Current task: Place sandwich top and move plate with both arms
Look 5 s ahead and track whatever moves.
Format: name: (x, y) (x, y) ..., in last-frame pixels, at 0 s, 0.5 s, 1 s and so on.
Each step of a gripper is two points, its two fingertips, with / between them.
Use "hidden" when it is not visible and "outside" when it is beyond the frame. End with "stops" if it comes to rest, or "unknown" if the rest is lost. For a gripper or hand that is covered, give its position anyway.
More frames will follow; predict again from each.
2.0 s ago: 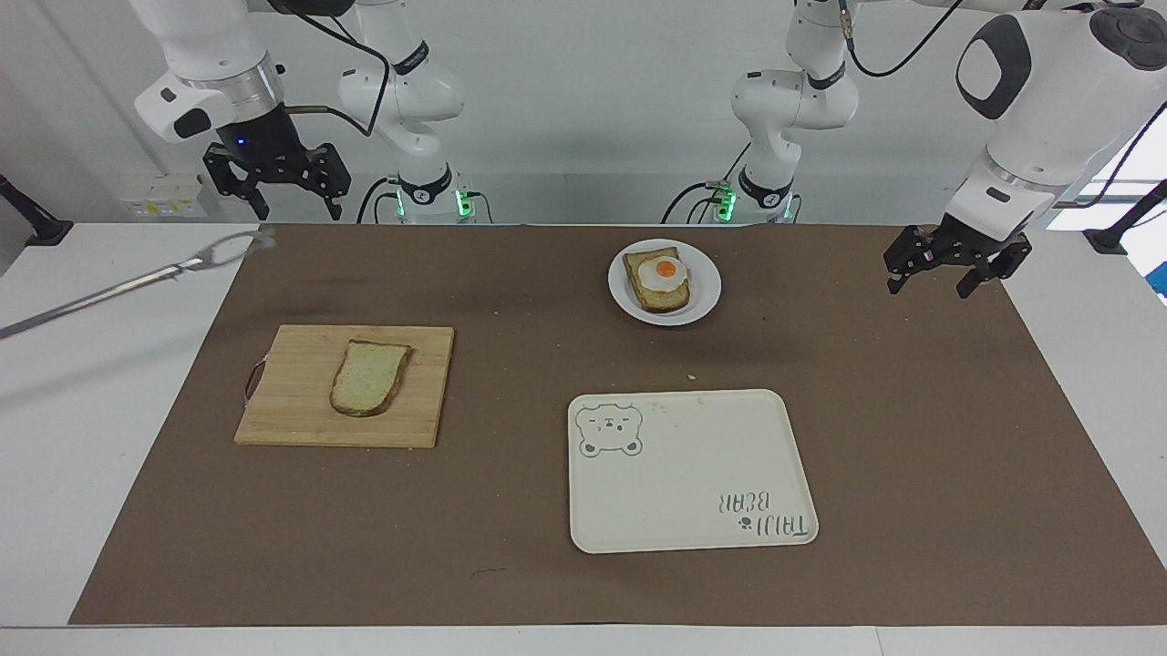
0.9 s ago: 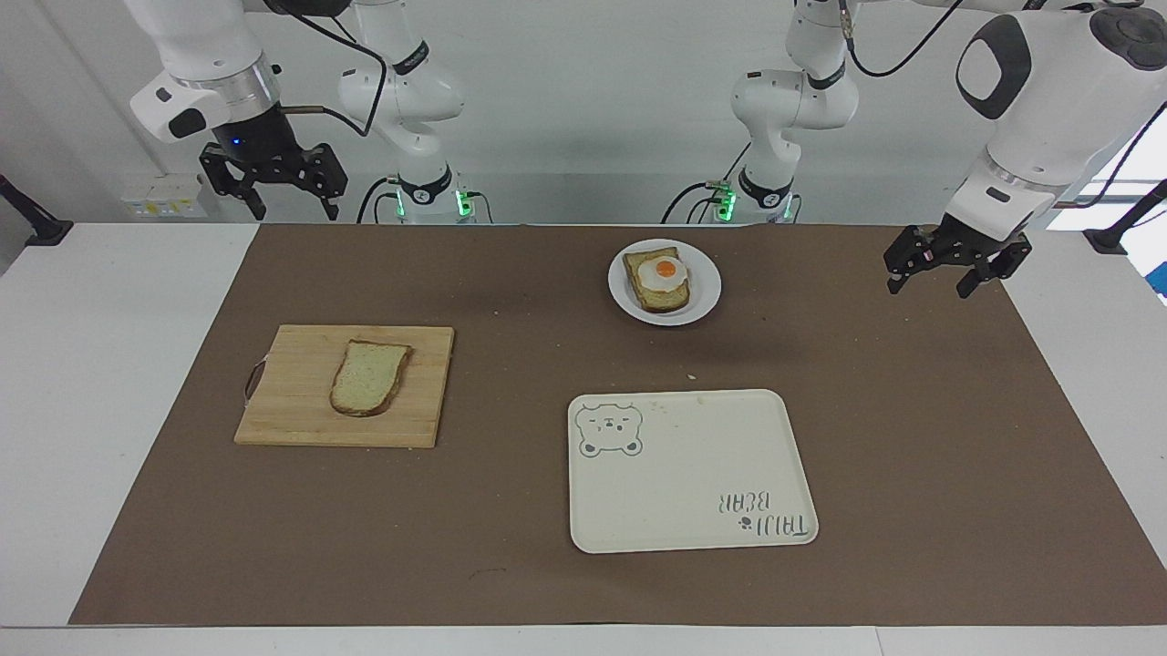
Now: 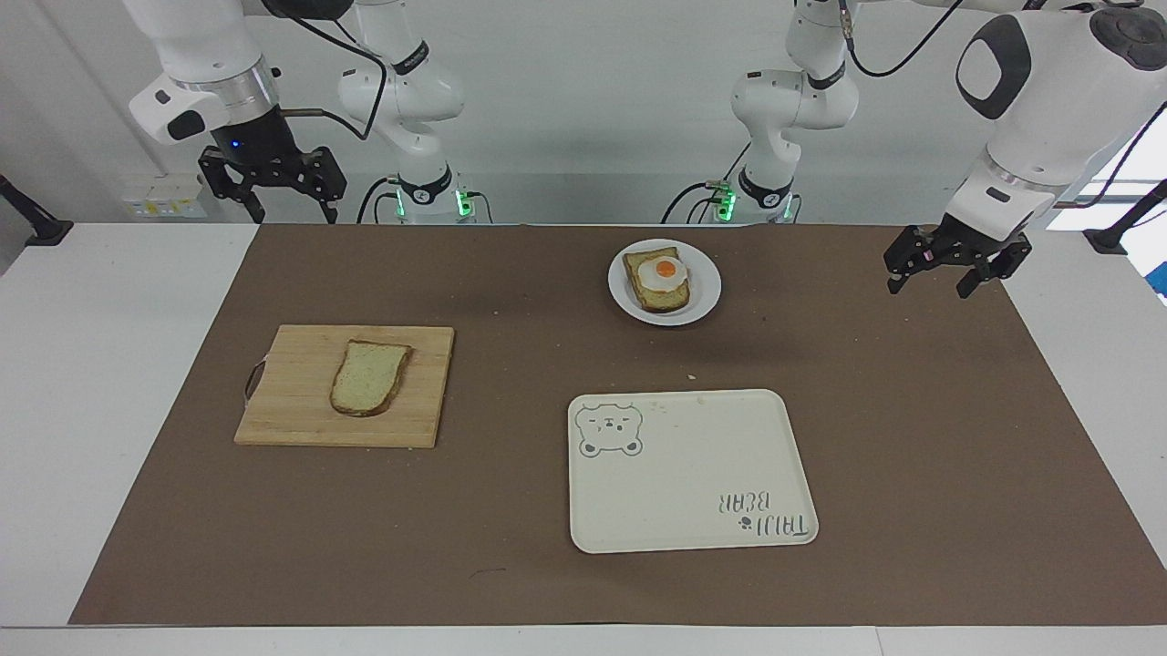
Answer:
plain bread slice: (370, 377) (370, 377) (370, 377) (370, 377) (370, 377) (370, 377) (371, 377) (377, 375) (381, 363) (443, 334) (492, 318)
robot's right gripper: (264, 230)/(332, 230) (274, 253)/(339, 254) (285, 303)/(344, 304) (294, 350)/(347, 350) (315, 371)/(362, 371) (330, 380)/(362, 379) (341, 381)/(347, 381) (348, 382)/(350, 382) (356, 346)/(358, 345) (451, 323)/(452, 322) (555, 295)/(557, 295)

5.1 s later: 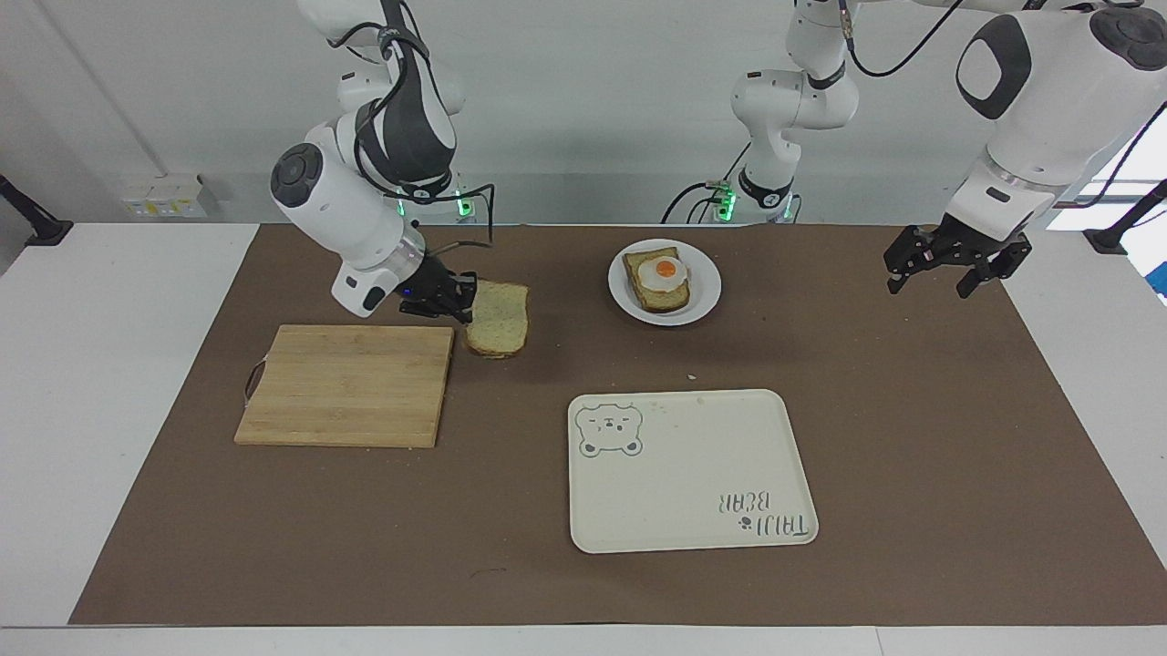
plain bread slice: (496, 317) (660, 275) (671, 277) (665, 277) stops
robot's left gripper: (896, 288)/(961, 291) (896, 288)/(961, 291) (896, 288)/(961, 291) (896, 288)/(961, 291) (895, 288)/(959, 291) (878, 299)/(936, 307) (811, 318)/(853, 338) (774, 305)/(807, 328) (757, 295)/(788, 318) (732, 275)/(756, 295) (706, 281)/(720, 292)
robot's right gripper: (571, 293)/(573, 293) (634, 278)/(636, 278) (650, 278)/(651, 278) (635, 283)/(650, 279) (562, 332)/(609, 322) (452, 342)/(503, 342) (374, 325)/(429, 329) (314, 272)/(372, 278) (248, 241)/(312, 248) (244, 228)/(309, 236) (249, 210)/(314, 217)

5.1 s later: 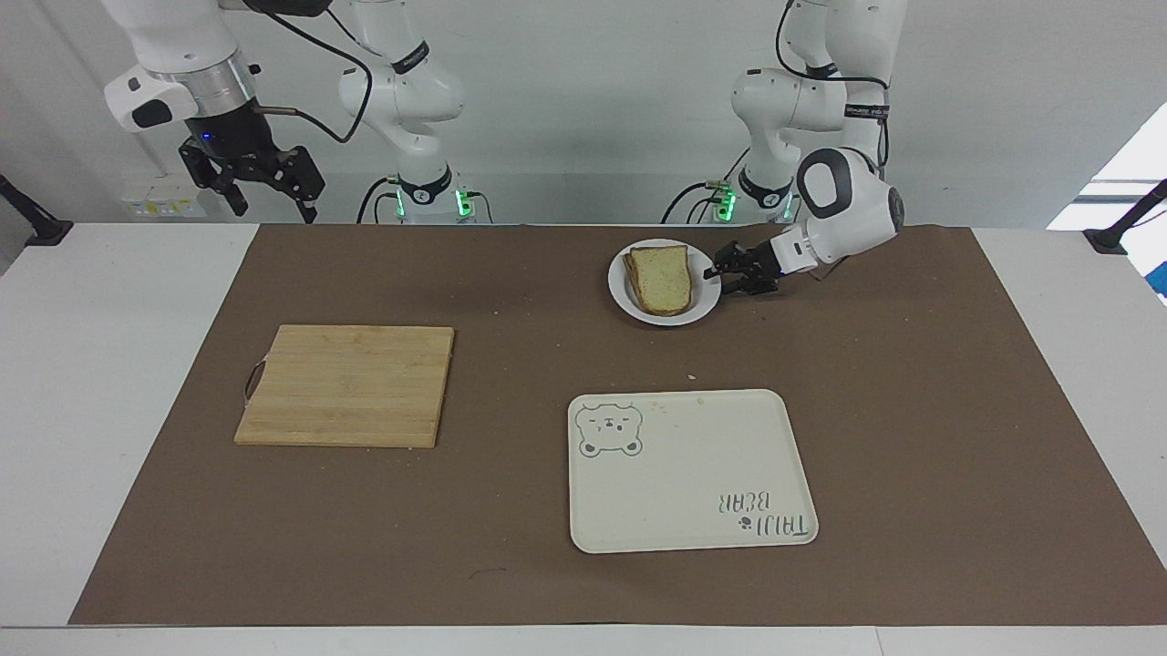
plain bread slice: (660, 279) (657, 266) (667, 275) (711, 341) (716, 417) (697, 461) (689, 468) stops
white round plate: (664, 282) (660, 277) (670, 284) (715, 349) (721, 422) (703, 464) (693, 468) stops
bread slice with fried egg: (658, 279) (653, 274) (661, 282) (701, 348) (705, 421) (687, 459) (678, 463) stops
robot's left gripper: (705, 281)/(717, 291) (695, 284)/(698, 286) (719, 296)/(721, 298) (751, 342)/(754, 343) (761, 414)/(763, 414) (735, 449)/(740, 450) (757, 446)/(788, 451) (821, 414)/(868, 419) (877, 334)/(937, 340) (898, 271)/(963, 277) (896, 270)/(961, 276)

